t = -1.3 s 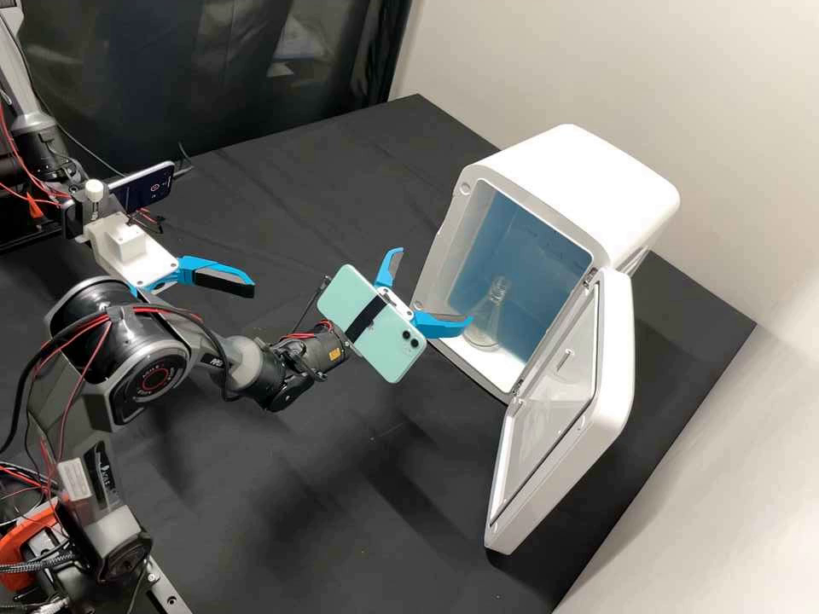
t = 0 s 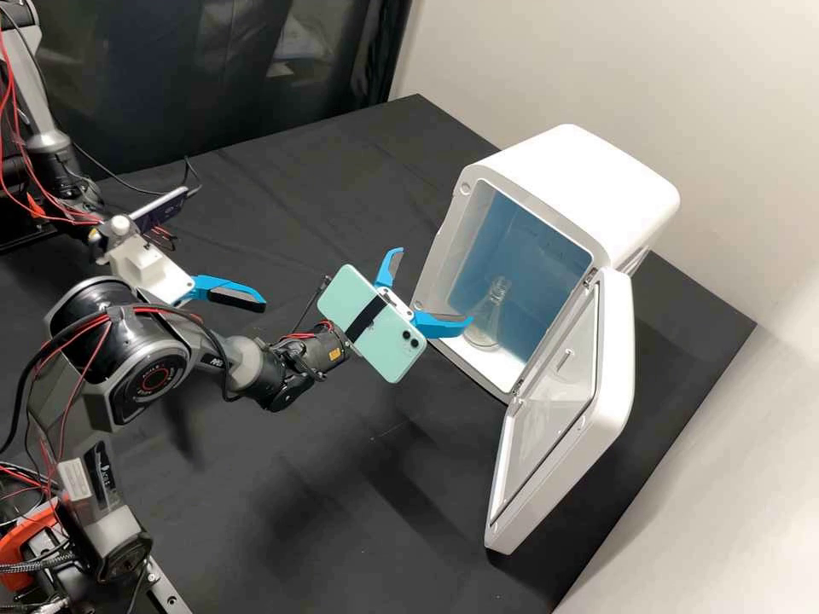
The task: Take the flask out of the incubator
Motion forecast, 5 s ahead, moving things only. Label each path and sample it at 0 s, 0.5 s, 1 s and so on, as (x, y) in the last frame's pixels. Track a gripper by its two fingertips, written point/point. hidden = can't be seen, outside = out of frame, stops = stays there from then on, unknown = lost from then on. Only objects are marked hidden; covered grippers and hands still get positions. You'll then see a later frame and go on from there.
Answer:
left gripper: (265, 307)/(202, 366) (276, 274)/(218, 331) (284, 249)/(229, 305) (281, 250)/(223, 308) (279, 252)/(218, 311) stops
right gripper: (402, 249)/(473, 319) (402, 249)/(473, 319) (404, 252)/(475, 322) (415, 264)/(483, 336) (425, 276)/(490, 350) (443, 277)/(504, 349) (458, 275)/(517, 344) (469, 273)/(527, 338) (474, 272)/(531, 334) (474, 270)/(529, 331) (483, 278)/(536, 340)

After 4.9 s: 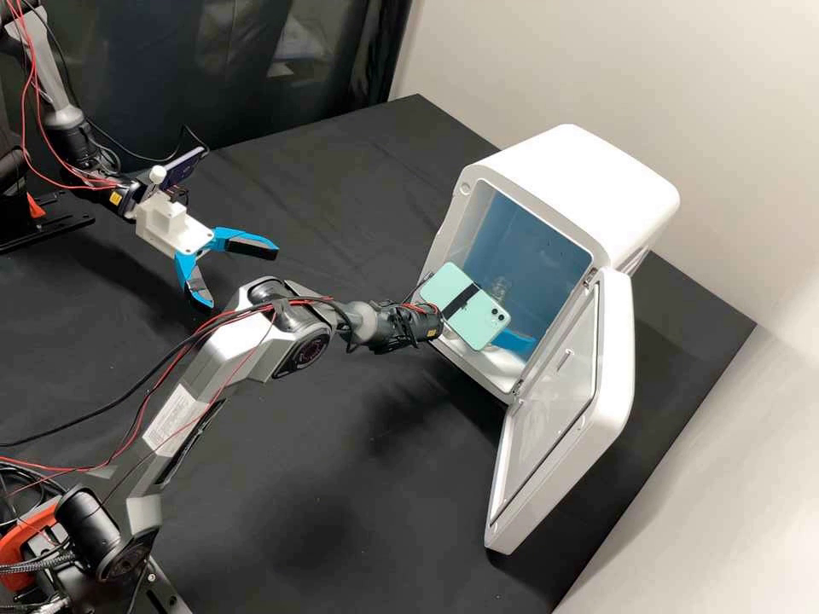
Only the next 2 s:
right gripper: (481, 278)/(535, 340) (488, 278)/(541, 340) (489, 276)/(541, 338) (494, 285)/(536, 329) (499, 294)/(532, 321)

